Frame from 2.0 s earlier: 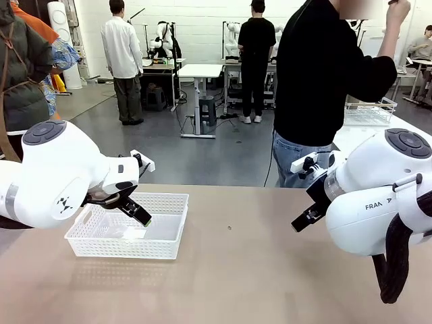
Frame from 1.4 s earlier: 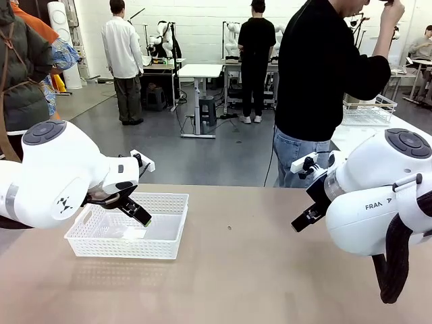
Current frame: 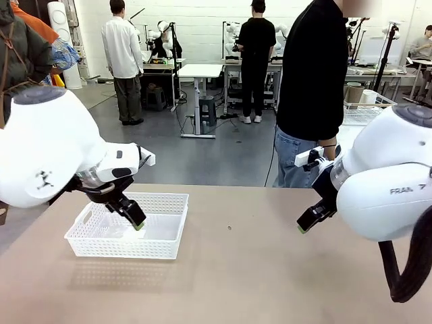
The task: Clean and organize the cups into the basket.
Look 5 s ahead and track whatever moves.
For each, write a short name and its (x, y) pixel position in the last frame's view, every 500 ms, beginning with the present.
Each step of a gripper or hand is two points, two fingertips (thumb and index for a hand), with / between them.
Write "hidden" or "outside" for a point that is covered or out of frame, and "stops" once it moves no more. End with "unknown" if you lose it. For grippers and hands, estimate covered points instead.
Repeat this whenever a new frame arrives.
brown cup: (354, 97) (354, 97) (355, 96) (363, 88) (372, 80) hidden (373, 76) (371, 76) (363, 76) (356, 78) (351, 77)
blue cloth: hidden hidden hidden hidden (382, 119) (372, 100) (368, 97) (363, 101) (364, 105) (363, 111) (352, 113)
hand on the left: outside outside (355, 101)/(360, 96) (359, 91)/(366, 86) (364, 81)/(372, 75) (362, 74)/(371, 68) (362, 72)/(372, 67) (363, 73)/(374, 66) (356, 75)/(363, 69) (349, 78)/(356, 73) (342, 74)/(347, 69)
hand on the right: (331, 162)/(328, 169) (354, 147)/(355, 153) (374, 130)/(378, 136) (382, 111)/(387, 116) (391, 92)/(395, 96) (376, 71)/(384, 71) (370, 68)/(381, 69) (370, 70)/(384, 74) (371, 72)/(381, 76) stops
robot's left gripper: (136, 229)/(113, 212) (112, 240)/(86, 221) (122, 232)/(96, 220) (75, 177)/(72, 196) outside/(7, 186) outside outside stops
robot's right gripper: (329, 216)/(303, 230) (351, 224)/(323, 239) (341, 223)/(314, 233) (355, 219)/(351, 206) (406, 216)/(418, 189) outside outside outside stops

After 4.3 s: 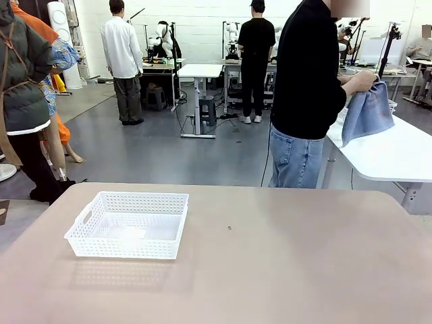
brown cup: (358, 78) (353, 77) (351, 84) (360, 105) (362, 158) (333, 222) (325, 232) stops
blue cloth: (367, 110) (357, 112) (351, 116) (350, 122) (349, 123) (349, 125) (347, 122) (344, 114) (338, 112) (338, 112) (342, 111)
hand on the left: (352, 79)/(359, 75) (345, 76)/(351, 71) (341, 74)/(346, 68) outside (359, 94)/(368, 94) (359, 97)/(364, 100) (357, 94)/(362, 96) (350, 87)/(356, 88) (343, 83)/(349, 86) (342, 82)/(349, 85) (347, 82)/(354, 86)
hand on the right: (372, 74)/(377, 78) (372, 74)/(378, 77) (372, 77)/(380, 79) (376, 88)/(387, 90) (377, 137)/(376, 145) (350, 192)/(324, 204) (352, 171)/(338, 180) (362, 109)/(366, 115) (349, 89)/(353, 94) stops
robot's left gripper: outside outside outside outside outside outside outside outside (11, 161)/outside (68, 172)/(35, 179) (76, 181)/(42, 188)
robot's right gripper: outside outside outside outside outside outside outside outside (413, 195)/(411, 206) (412, 202)/(413, 215) (413, 200)/(413, 212)

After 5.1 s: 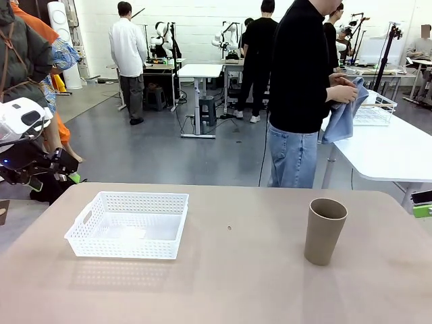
blue cloth: (343, 111) (344, 114) (346, 111) (352, 107) (358, 103) (362, 101) (366, 103) (360, 101) (361, 103) (358, 104) (357, 103)
hand on the left: (348, 83)/(356, 86) (356, 85)/(364, 86) (347, 84)/(354, 80) outside outside (354, 75)/(362, 71) (358, 73)/(370, 65) outside (358, 74)/(368, 66) outside outside
hand on the right: (352, 88)/(357, 93) (362, 89)/(367, 97) (361, 82)/(363, 90) (360, 76)/(367, 84) (359, 71)/(370, 78) (361, 72)/(371, 76) (358, 73)/(375, 75) (359, 70)/(377, 77) (362, 73)/(377, 78) (366, 72)/(380, 82) (365, 71)/(379, 84)
robot's left gripper: (75, 181)/(42, 187) (77, 181)/(43, 187) (79, 182)/(46, 188) (80, 183)/(46, 189) (80, 184)/(47, 190) (77, 198)/(45, 200) (82, 202)/(51, 205) (84, 205)/(54, 208) (84, 205)/(54, 208) (84, 209)/(53, 212) (87, 221)/(56, 223)
robot's right gripper: (413, 200)/(413, 212) (390, 197)/(399, 221) (371, 204)/(382, 227) (367, 205)/(379, 226) (367, 205)/(380, 226) (365, 211)/(381, 234) (346, 216)/(361, 238) (332, 217)/(348, 238) (328, 220)/(345, 240) (327, 221)/(343, 241) (317, 225)/(335, 245)

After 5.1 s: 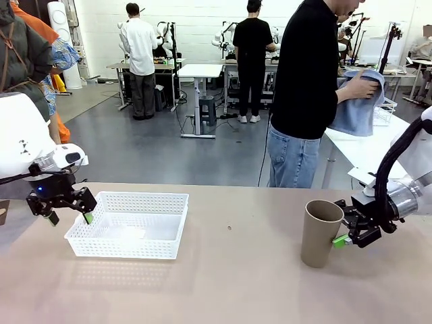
white plastic basket: (129, 225) (129, 225) (129, 225) (129, 225) (130, 225) (142, 223) (177, 221) (202, 223) (217, 225) (223, 225) (223, 225)
brown cup: (321, 233) (318, 233) (315, 233) (316, 234) (317, 233) (325, 226) (362, 188) (398, 160) stops
hand on the right: (364, 70)/(379, 84) (362, 67)/(379, 79) (361, 68)/(378, 81) (359, 69)/(378, 80) (359, 69)/(376, 82) (358, 69)/(375, 80) (358, 70)/(376, 78) (358, 70)/(377, 78) (358, 69)/(376, 78) (365, 68)/(377, 75) (366, 70)/(373, 75)
robot's left gripper: (88, 222)/(57, 224) (95, 228)/(64, 229) (90, 232)/(70, 233) (85, 235)/(75, 235) (81, 236)/(79, 236) (88, 234)/(87, 234) (129, 229)/(128, 229) (154, 231)/(153, 231) (171, 231)/(170, 231) stops
robot's right gripper: (315, 225)/(334, 245) (304, 227)/(322, 246) (301, 240)/(308, 247) (302, 238)/(312, 249) (302, 234)/(319, 251) (305, 231)/(323, 249) (340, 186)/(357, 210) (373, 163)/(391, 186) stops

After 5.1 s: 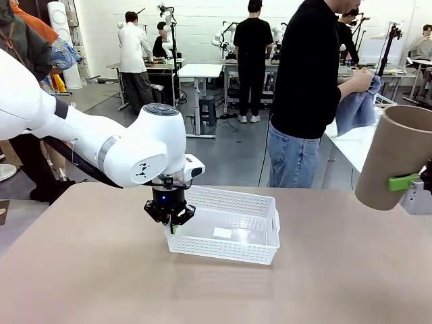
brown cup: (396, 157) (325, 163) (287, 187) (269, 185) (261, 182) (250, 187) (245, 197) (240, 203) (237, 204) (239, 208) (243, 215)
hand on the right: (365, 70)/(372, 76) (354, 83)/(360, 86) outside outside outside outside outside (351, 80)/(360, 83) (351, 78)/(360, 80) (349, 78)/(357, 81) (342, 80)/(351, 83)
robot's right gripper: (370, 159)/(386, 183) (324, 173)/(330, 193) (282, 194)/(284, 207) (274, 192)/(276, 204) (265, 187)/(264, 202) (262, 189)/(255, 207) (252, 198)/(246, 216) (246, 202)/(241, 221) (244, 202)/(239, 221) (238, 201)/(238, 221) (246, 212)/(245, 231)

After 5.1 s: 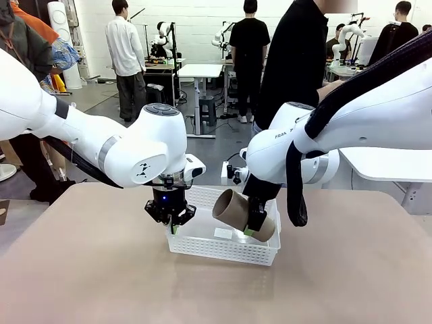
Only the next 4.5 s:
brown cup: (244, 216) (242, 224) (243, 231) (244, 235) stops
brown cup: hidden hidden hidden hidden hidden hidden (351, 89) (355, 98) (359, 141) (349, 207)
hand on the left: outside outside outside outside outside (348, 79)/(355, 76) outside (358, 84)/(369, 83) (360, 89)/(370, 90) (363, 93)/(372, 97)
hand on the right: (341, 80)/(350, 84) (342, 77)/(352, 79) (342, 76)/(351, 79) (345, 75)/(353, 79) (360, 75)/(366, 81) (371, 75)/(379, 82) (368, 78)/(375, 84) (371, 85)/(379, 90) (370, 122)/(369, 133) (362, 178)/(344, 192)
robot's right gripper: (246, 216)/(246, 234) (245, 224)/(245, 242) (244, 229)/(245, 248) (244, 225)/(245, 246) (276, 205)/(276, 231) (300, 205)/(308, 237) (294, 199)/(301, 232) (319, 196)/(328, 227) (381, 177)/(395, 209) (400, 177)/(414, 209)

